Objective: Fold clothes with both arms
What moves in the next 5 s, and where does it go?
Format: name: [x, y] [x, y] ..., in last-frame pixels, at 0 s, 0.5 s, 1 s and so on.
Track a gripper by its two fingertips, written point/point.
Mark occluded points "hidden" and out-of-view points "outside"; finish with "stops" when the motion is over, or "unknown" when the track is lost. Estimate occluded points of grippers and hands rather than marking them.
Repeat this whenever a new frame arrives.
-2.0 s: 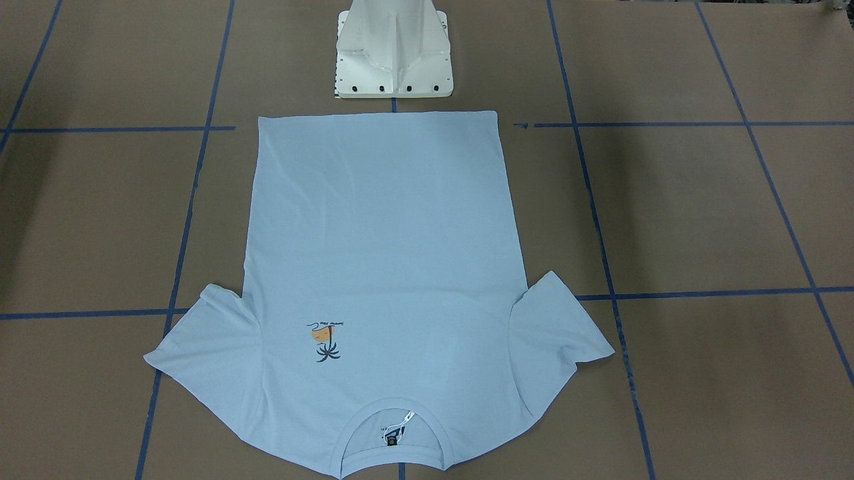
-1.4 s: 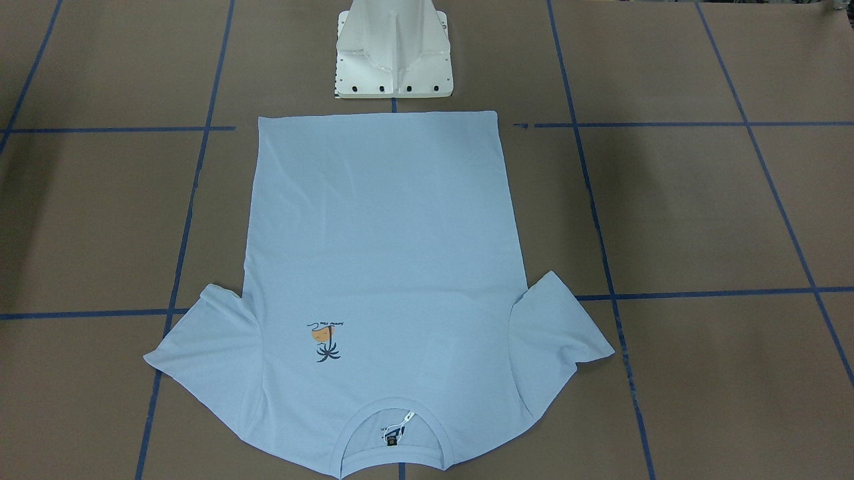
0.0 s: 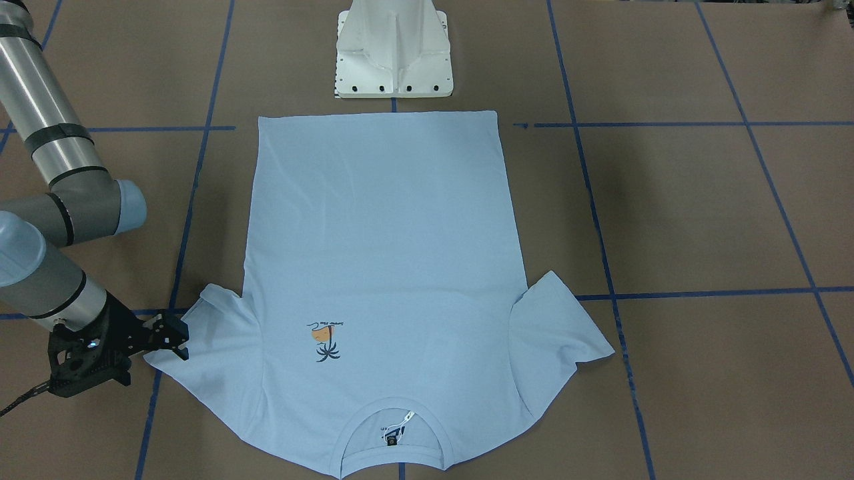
robot's left gripper: outside outside outside outside outside outside outside outside outside outside outside/[810, 252]
robot's right gripper: [184, 356]/[130, 380] [183, 356]/[131, 378] [178, 354]/[134, 372] [176, 354]/[148, 366] [171, 352]/[155, 359] [164, 353]/[151, 359] [164, 359]/[164, 360] [244, 339]/[244, 340] [348, 341]/[348, 341] [354, 363]/[329, 368] [339, 363]/[284, 369]

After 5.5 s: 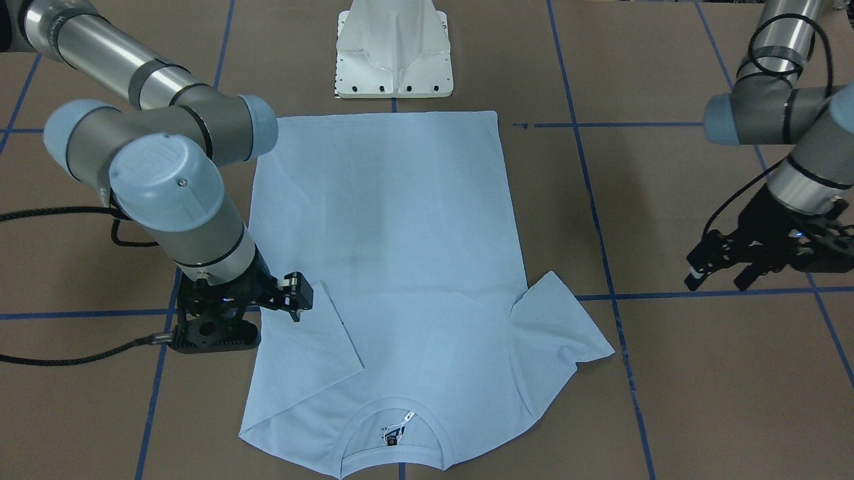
robot's left gripper: [736, 290]/[690, 289] [661, 317]/[619, 327] [632, 334]/[594, 347] [626, 343]/[593, 356] [620, 349]/[589, 361] [612, 355]/[595, 361] [600, 354]/[599, 354] [554, 322]/[553, 323] [482, 366]/[481, 366] [470, 378]/[456, 384] [483, 361]/[433, 374]
robot's right gripper: [295, 315]/[233, 319] [249, 261]/[185, 266] [243, 259]/[178, 264] [246, 266]/[183, 271] [247, 272]/[184, 277] [246, 274]/[183, 278] [245, 275]/[183, 279] [245, 277]/[183, 281] [241, 278]/[179, 282] [238, 285]/[178, 289] [239, 295]/[181, 303]

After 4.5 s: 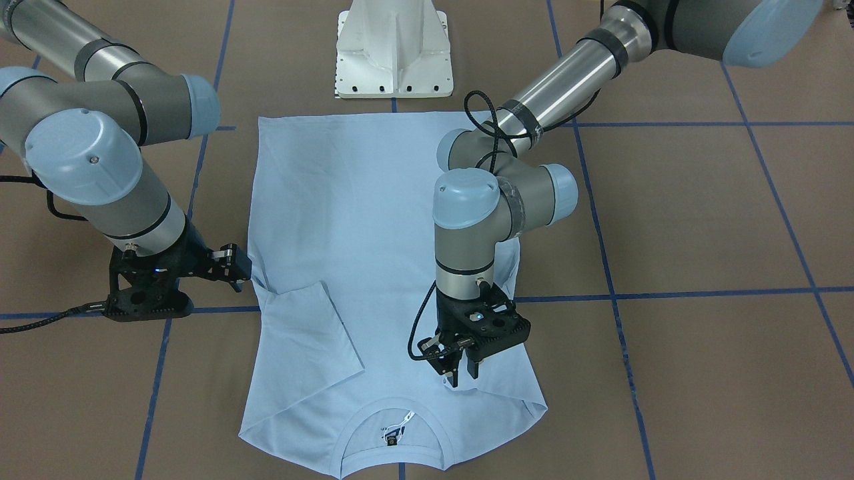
robot's left gripper: [471, 378]/[455, 384] [484, 359]/[433, 372] [536, 279]/[485, 282] [568, 212]/[517, 208] [564, 193]/[514, 187] [558, 190]/[509, 184] stops
robot's right gripper: [238, 286]/[178, 291] [239, 295]/[181, 303] [261, 228]/[209, 233] [294, 152]/[250, 155] [274, 122]/[233, 127] [283, 125]/[244, 130] [281, 130]/[258, 133] [270, 132]/[262, 133] [277, 128]/[254, 130] stops

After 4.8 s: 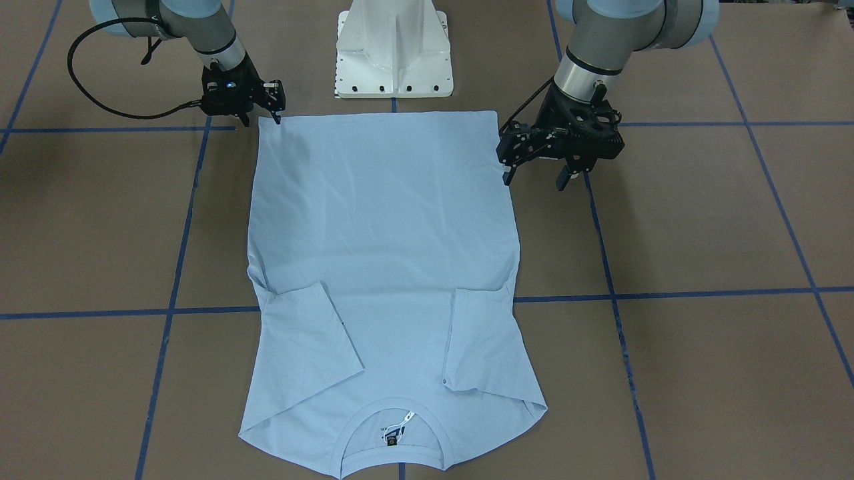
robot's left gripper: [557, 190]/[507, 184] [556, 189]/[506, 184] [555, 190]/[506, 184] [536, 175]/[489, 172] [491, 128]/[453, 135] [500, 114]/[465, 127] [508, 112]/[475, 125] stops
robot's right gripper: [279, 123]/[249, 125] [274, 122]/[257, 124] [267, 123]/[266, 123] stops

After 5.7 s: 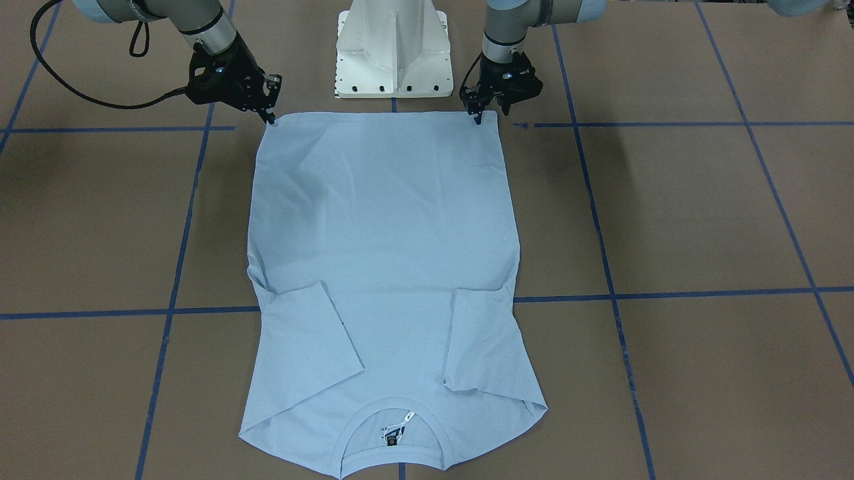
light blue t-shirt: [387, 295] [387, 295] [387, 294] [387, 292] [387, 288] [389, 246] [391, 204] [394, 206] [398, 228] [402, 246] [405, 258]
robot's left gripper: [504, 116]/[477, 124] [500, 118]/[480, 124] [492, 120]/[485, 122] [487, 119]/[486, 119] [487, 103]/[487, 103] [485, 57]/[484, 57] [488, 26]/[487, 26] [493, 38]/[492, 38] [514, 81]/[514, 81] [523, 118]/[522, 118] [547, 194]/[546, 194]
robot's right gripper: [272, 123]/[271, 123] [272, 122]/[271, 123] [272, 123]/[271, 123] [272, 122]/[271, 123] [269, 113]/[268, 113] [260, 77]/[258, 77] [248, 34]/[247, 34] [262, 53]/[261, 53] [260, 130]/[259, 130] [264, 186]/[263, 187] [266, 224]/[265, 224]

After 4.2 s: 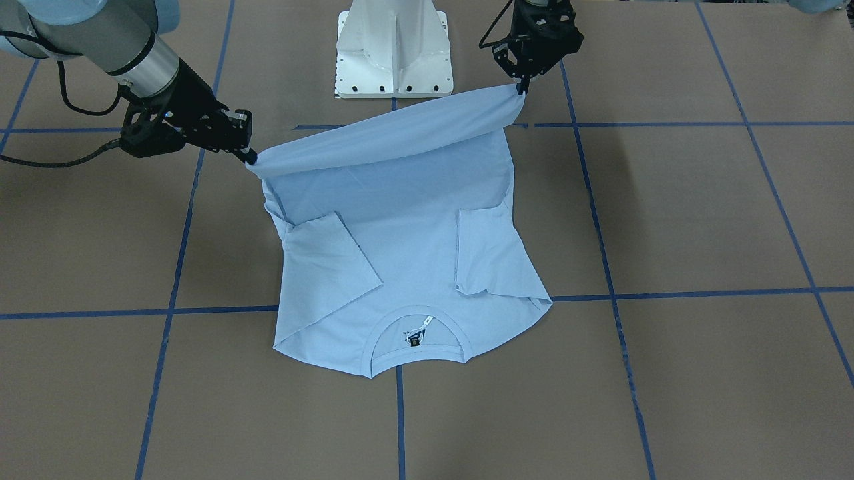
light blue t-shirt: [400, 240] [403, 252] [406, 264] [407, 270] [408, 275] stops
robot's left gripper: [521, 95]/[520, 95] [531, 152]/[530, 152] [556, 225]/[555, 226] [569, 265]/[568, 265] [568, 291]/[567, 292] [565, 305]/[564, 305] [563, 312]/[562, 312] [564, 310]/[555, 313] [581, 302]/[536, 313] [577, 296]/[529, 309] [571, 290]/[524, 303]
robot's right gripper: [254, 161]/[253, 161] [269, 204]/[268, 205] [268, 249]/[267, 249] [275, 293]/[274, 293] [261, 316]/[259, 315] [266, 328]/[265, 327] [272, 327]/[271, 327] [274, 326]/[269, 326] [298, 307]/[262, 305] [297, 235]/[257, 238] [291, 214]/[252, 218]

